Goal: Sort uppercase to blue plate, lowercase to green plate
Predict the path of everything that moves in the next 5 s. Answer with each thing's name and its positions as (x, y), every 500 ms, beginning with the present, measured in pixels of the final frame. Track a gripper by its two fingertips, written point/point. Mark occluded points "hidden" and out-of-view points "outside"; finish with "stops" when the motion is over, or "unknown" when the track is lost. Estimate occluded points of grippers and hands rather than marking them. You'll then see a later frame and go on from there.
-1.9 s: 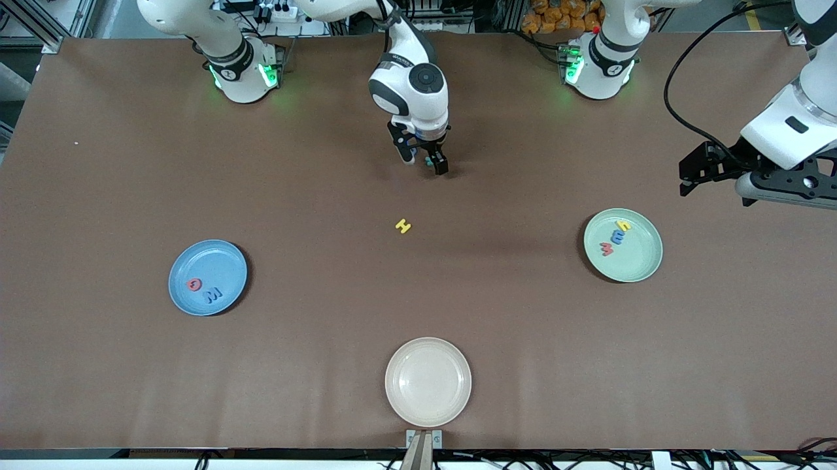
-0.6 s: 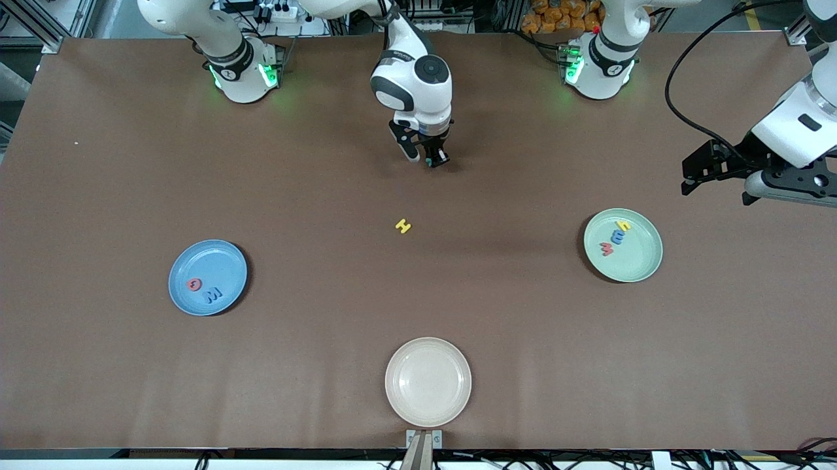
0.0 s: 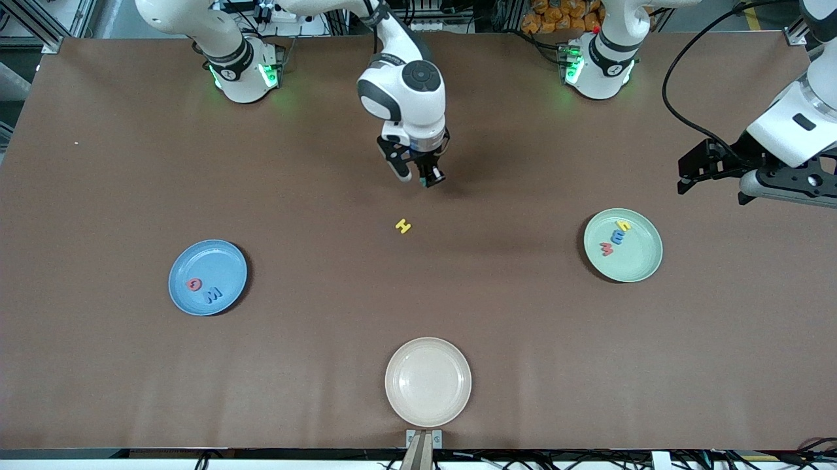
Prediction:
green letter: (424, 181) (390, 227) hidden hidden hidden (235, 273) stops
robot's left gripper: (681, 191)/(737, 200) (601, 171)/(654, 180) (499, 151)/(545, 163) (439, 151)/(479, 163) (409, 149)/(445, 157) (395, 151)/(427, 158) (391, 149)/(422, 156) (396, 144)/(425, 151) stops
robot's right gripper: (423, 178)/(429, 185) (392, 220)/(398, 228) (329, 251)/(336, 259) (257, 268)/(266, 274) (198, 275)/(208, 279) (197, 261)/(218, 267) (188, 258)/(223, 268) (173, 263)/(209, 269) (165, 262)/(200, 268) stops

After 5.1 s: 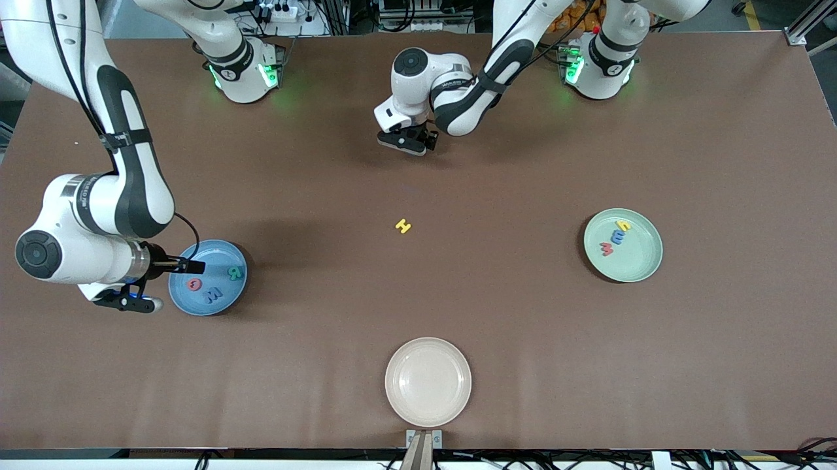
small blue letter: hidden hidden hidden (430, 185) hidden hidden hidden hidden hidden (617, 261) (617, 261)
robot's left gripper: (399, 144)/(422, 151) (402, 145)/(421, 151) (404, 147)/(415, 151) (410, 170)/(423, 172) (479, 216)/(494, 217) (586, 245)/(603, 248) (612, 254)/(628, 256) (611, 246)/(643, 249) (631, 245)/(675, 248) (664, 214)/(721, 216) (686, 185)/(742, 186)
robot's right gripper: (166, 261)/(202, 267) (166, 261)/(202, 267) (166, 261)/(202, 267) (179, 264)/(215, 270) (231, 256)/(265, 269) (304, 236)/(334, 256) (363, 227)/(386, 251) (390, 216)/(412, 239) (395, 214)/(417, 236) (402, 222)/(414, 234) (403, 225)/(411, 233)

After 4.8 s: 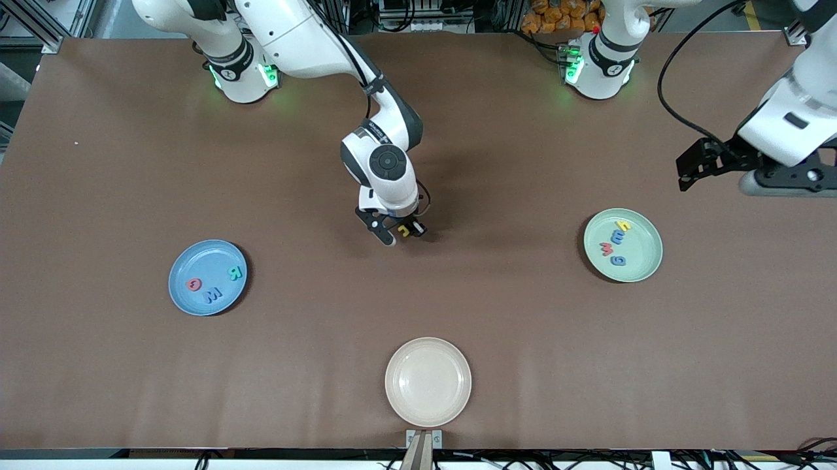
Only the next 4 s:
yellow letter H: (404, 231) (381, 250) hidden hidden hidden (232, 289) stops
robot's right gripper: (404, 224)/(412, 231) (384, 242)/(392, 250) (303, 270)/(313, 278) (228, 275)/(239, 281) (194, 265)/(216, 273) (183, 265)/(218, 272) (187, 235)/(222, 235) (174, 219)/(212, 217) (76, 202)/(127, 199)

